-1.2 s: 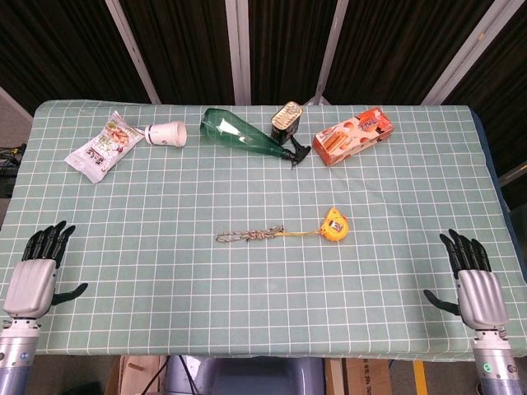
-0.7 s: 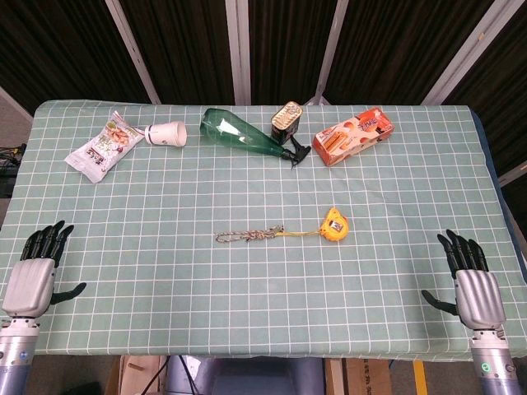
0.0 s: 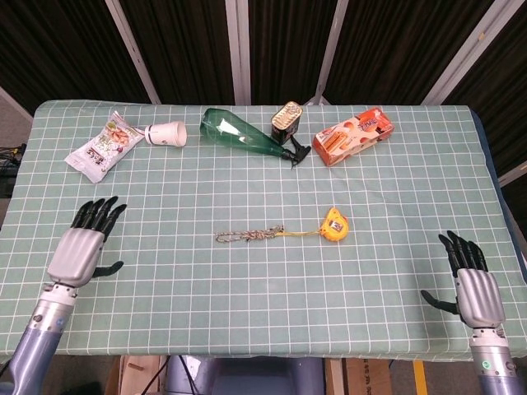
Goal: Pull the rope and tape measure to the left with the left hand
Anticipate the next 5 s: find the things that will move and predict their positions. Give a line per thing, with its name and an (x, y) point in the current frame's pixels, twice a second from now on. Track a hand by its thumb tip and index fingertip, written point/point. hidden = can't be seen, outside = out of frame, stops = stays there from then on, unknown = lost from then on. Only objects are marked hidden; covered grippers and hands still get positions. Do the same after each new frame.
yellow tape measure: (334, 226) (334, 226) (334, 226) (334, 226) (334, 226) (334, 226) (333, 226) (304, 229) (241, 233) (171, 235) (128, 235)
braided knotted rope: (251, 235) (251, 235) (251, 235) (251, 235) (251, 235) (251, 235) (247, 234) (217, 232) (151, 227) (77, 221) (37, 221)
left robot hand: (123, 263)/(126, 206) (189, 243)/(198, 216) (218, 241)/(224, 230) (218, 244)/(223, 234) (221, 243)/(223, 237) (221, 242)/(222, 239) (216, 239)/(217, 237) (183, 234)/(184, 231) (113, 226)/(114, 222) (45, 218)/(46, 214) outside

